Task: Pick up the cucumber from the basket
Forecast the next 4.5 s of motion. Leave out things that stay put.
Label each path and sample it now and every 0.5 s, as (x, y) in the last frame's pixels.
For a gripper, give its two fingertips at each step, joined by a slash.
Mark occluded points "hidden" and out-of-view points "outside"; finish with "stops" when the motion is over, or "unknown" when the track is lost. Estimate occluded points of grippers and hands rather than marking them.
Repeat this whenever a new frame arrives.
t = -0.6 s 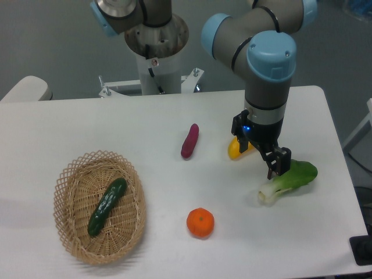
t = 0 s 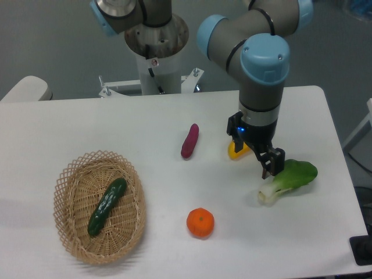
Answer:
dark green cucumber: (107, 207) (107, 207) (107, 207) (107, 207) (107, 207) (106, 208) (110, 210) (146, 203) (218, 185) (249, 177)
gripper: (268, 177)/(242, 153) (232, 169)/(205, 148) (165, 173)/(133, 162) (125, 193)/(92, 187) (117, 206)/(88, 195) (114, 209)/(96, 202) (105, 213)/(101, 211) (145, 202)/(141, 200) (230, 182)/(225, 179) (258, 175)/(253, 172)

